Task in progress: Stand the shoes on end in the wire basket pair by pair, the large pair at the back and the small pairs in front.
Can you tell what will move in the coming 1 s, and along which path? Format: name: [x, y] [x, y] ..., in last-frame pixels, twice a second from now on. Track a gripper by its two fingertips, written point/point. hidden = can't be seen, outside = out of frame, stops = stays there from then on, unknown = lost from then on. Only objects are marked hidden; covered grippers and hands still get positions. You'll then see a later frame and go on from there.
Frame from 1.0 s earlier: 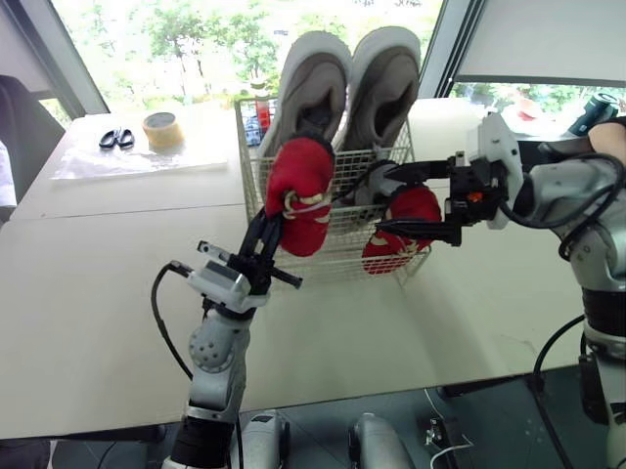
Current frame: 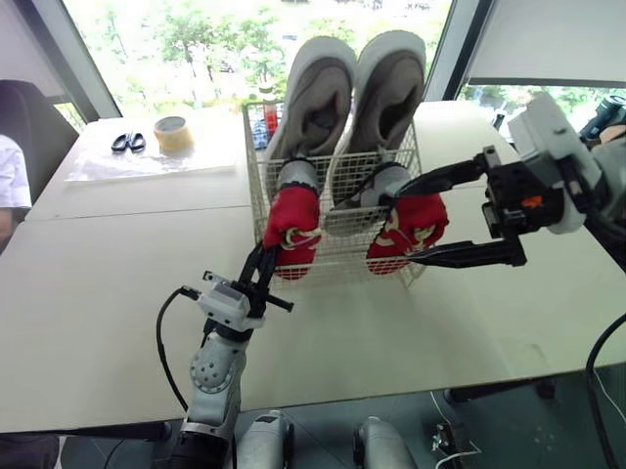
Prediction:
small red shoe with cream laces: [292, 232] [314, 240] [319, 241]
left gripper: [265, 239]/[277, 245] [240, 231]/[281, 256] [192, 181]/[233, 216]
right gripper: [396, 193]/[405, 258] [394, 190]/[396, 253] [416, 176]/[411, 236]

